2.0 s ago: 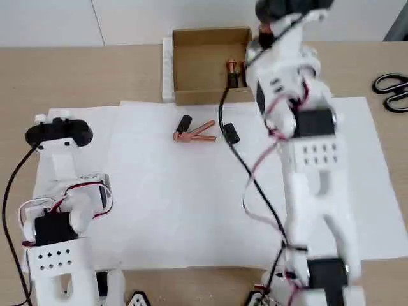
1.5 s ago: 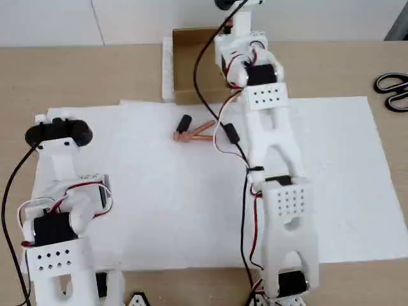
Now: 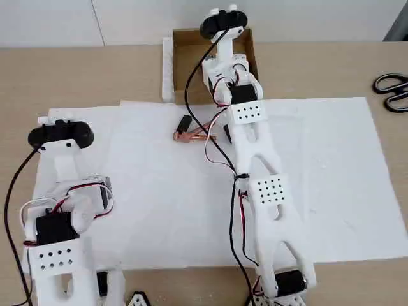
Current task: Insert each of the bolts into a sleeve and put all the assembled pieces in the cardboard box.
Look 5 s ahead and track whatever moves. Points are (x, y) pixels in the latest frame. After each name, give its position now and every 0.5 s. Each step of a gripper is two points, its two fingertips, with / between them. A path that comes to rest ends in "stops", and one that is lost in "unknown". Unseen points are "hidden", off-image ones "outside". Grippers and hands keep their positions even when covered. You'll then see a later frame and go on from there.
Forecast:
copper bolt: (198, 131) (198, 131) (198, 131) (198, 132) (202, 139) (211, 140) (217, 134) stops
black sleeve: (231, 133) (231, 133) (231, 133) (231, 133) hidden hidden hidden (233, 134) (234, 135) (234, 135) (245, 130)
left gripper: (83, 187)/(92, 186) (85, 185)/(97, 178) (87, 182)/(102, 169) (88, 180)/(105, 162) (88, 180)/(105, 162) (88, 180)/(104, 161) (88, 180)/(104, 161) (88, 180)/(104, 161) (88, 180)/(104, 161) (88, 180)/(104, 161) (96, 171)/(114, 155)
right gripper: (207, 77)/(219, 73) (199, 92)/(214, 86) (192, 107)/(209, 98) (187, 122)/(205, 111) (191, 136)/(206, 123) (199, 139)/(211, 125) (214, 135)/(227, 122) (224, 138)/(241, 126) (225, 140)/(242, 129) (227, 140)/(242, 131) (238, 135)/(252, 127)

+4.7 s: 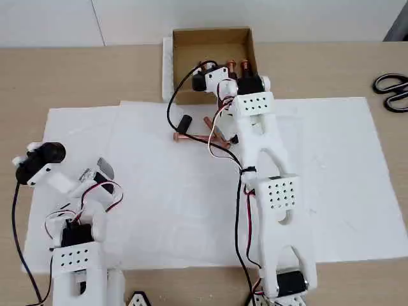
copper bolt: (217, 133) (218, 134) (218, 135) (219, 135) (219, 135) (219, 135) (219, 135) (220, 136) (223, 137) (232, 129) hidden
black sleeve: (235, 135) (251, 127) (268, 119) (291, 113) (321, 117) (327, 118) stops
left gripper: (88, 180)/(104, 161) (102, 165)/(121, 151) (116, 150)/(138, 142) (142, 135)/(164, 133) (190, 131)/(211, 127) (206, 135)/(228, 127) (210, 138)/(232, 129) (214, 140)/(230, 133) (220, 141)/(229, 137) (228, 131)/(237, 129) (190, 121)/(199, 122)
right gripper: (228, 140)/(242, 132) (244, 131)/(258, 124) (261, 122)/(275, 116) (285, 116)/(298, 111) (314, 118)/(328, 115) (320, 119)/(334, 116) stops

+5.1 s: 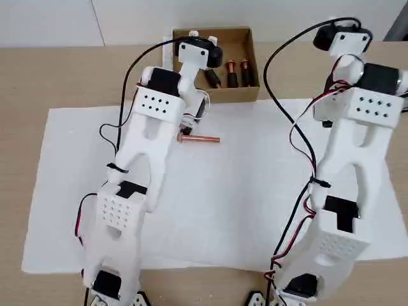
black sleeve: (327, 118) (319, 116) (310, 115) hidden hidden hidden hidden hidden hidden hidden hidden
left gripper: (180, 119)/(189, 120) (171, 143)/(177, 148) (163, 167)/(165, 176) (161, 162)/(163, 171) (162, 159)/(164, 174) (153, 148)/(163, 160) (154, 153)/(165, 154) (158, 163)/(168, 151) (162, 172)/(171, 148) (163, 175)/(171, 150) (164, 176)/(170, 154)
right gripper: (320, 119)/(334, 116) (312, 117)/(326, 114) (304, 116)/(317, 112) (300, 106)/(315, 102) (298, 103)/(313, 99) (298, 103)/(312, 99) (295, 103)/(309, 99) (291, 103)/(305, 99) (287, 103)/(302, 99) stops

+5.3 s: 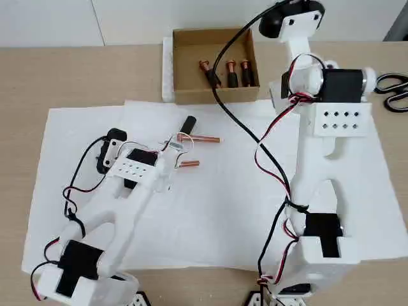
copper bolt: (177, 165) (177, 164) (177, 170) (164, 178) (141, 184) (133, 184) (134, 173) (116, 166) (111, 165) (129, 160) (141, 154)
left gripper: (164, 176)/(170, 156) (162, 172)/(165, 159) (163, 173)/(166, 164) (155, 175)/(160, 169) (139, 173)/(147, 174) (133, 170)/(142, 173) (134, 160)/(143, 163) (113, 153)/(122, 154) (106, 151)/(116, 151) (125, 145)/(134, 146) (139, 138)/(148, 140)
right gripper: (286, 103)/(301, 99) (286, 103)/(301, 99) (286, 103)/(301, 99) (286, 103)/(301, 99) (286, 103)/(301, 99) (286, 103)/(301, 99) (286, 103)/(301, 99) (287, 100)/(302, 95) (291, 92)/(307, 88) (289, 98)/(305, 94) (279, 116)/(296, 111)

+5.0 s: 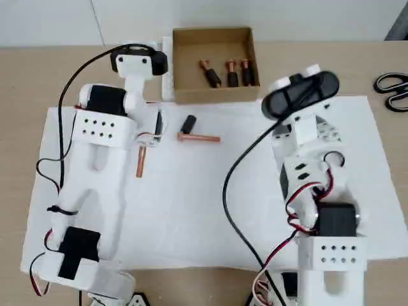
copper bolt: (142, 154) (141, 134) (139, 114) (142, 110) (160, 131) (184, 138) (190, 142) (197, 146) (204, 149) stops
black sleeve: hidden hidden (249, 157) (230, 164) (222, 168) (208, 175) stops
left gripper: (140, 138)/(149, 140) (137, 119)/(148, 120) (134, 101)/(146, 101) (132, 97)/(146, 95) (147, 116)/(161, 112) (174, 124)/(187, 121) (182, 128)/(195, 126) (190, 132)/(203, 131) (197, 135)/(210, 135) (200, 133)/(213, 132) (198, 133)/(211, 132)
right gripper: (279, 117)/(295, 112) (262, 137)/(277, 133) (245, 157)/(260, 153) (223, 168)/(238, 163) (215, 172)/(230, 167) (201, 180)/(215, 173) stops

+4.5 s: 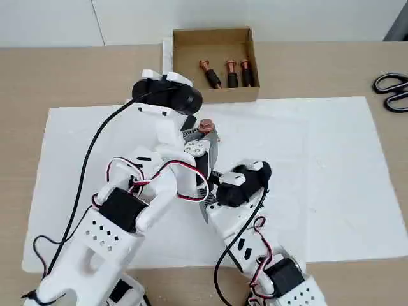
copper bolt: (206, 146) (205, 146) (203, 146) (202, 146) (201, 148) (202, 150) (203, 153) (203, 156) (201, 164) (200, 170) (201, 173)
left gripper: (200, 133)/(213, 132) (198, 133)/(211, 132) (197, 133)/(210, 132) (195, 133)/(208, 132) (194, 135)/(207, 134) (194, 137)/(208, 136) (196, 140)/(210, 140) (196, 143)/(209, 144) (194, 153)/(207, 153) (192, 160)/(206, 160) (194, 163)/(207, 165)

